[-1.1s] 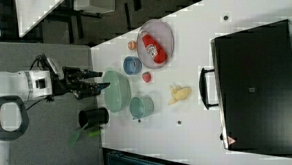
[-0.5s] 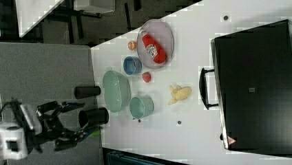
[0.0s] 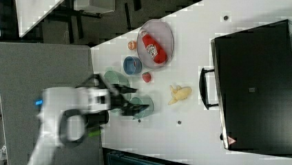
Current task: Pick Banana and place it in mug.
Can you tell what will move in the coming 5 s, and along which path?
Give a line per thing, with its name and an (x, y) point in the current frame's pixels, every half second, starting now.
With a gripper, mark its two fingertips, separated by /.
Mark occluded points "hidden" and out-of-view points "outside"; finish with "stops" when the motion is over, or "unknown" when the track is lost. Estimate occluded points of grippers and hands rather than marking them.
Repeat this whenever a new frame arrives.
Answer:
yellow plush peeled banana: (180, 94) (180, 94) (180, 94) (172, 97) (165, 99) (136, 98) (109, 98) (117, 102) (126, 106) (136, 108) (138, 109)
black robot gripper: (137, 90)/(149, 106) (156, 92)/(168, 105) (171, 94)/(183, 105) (166, 96)/(176, 105) (160, 98)/(170, 106) (134, 97)/(142, 104) (108, 96)/(115, 103) (115, 101)/(122, 107) (123, 105)/(130, 111) (128, 104)/(137, 115) (118, 101)/(126, 114)

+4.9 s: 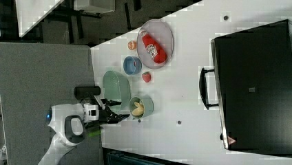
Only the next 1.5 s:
black robot gripper: (122, 103)/(130, 115) (108, 97)/(117, 112) (107, 97)/(118, 115) (107, 96)/(119, 118)

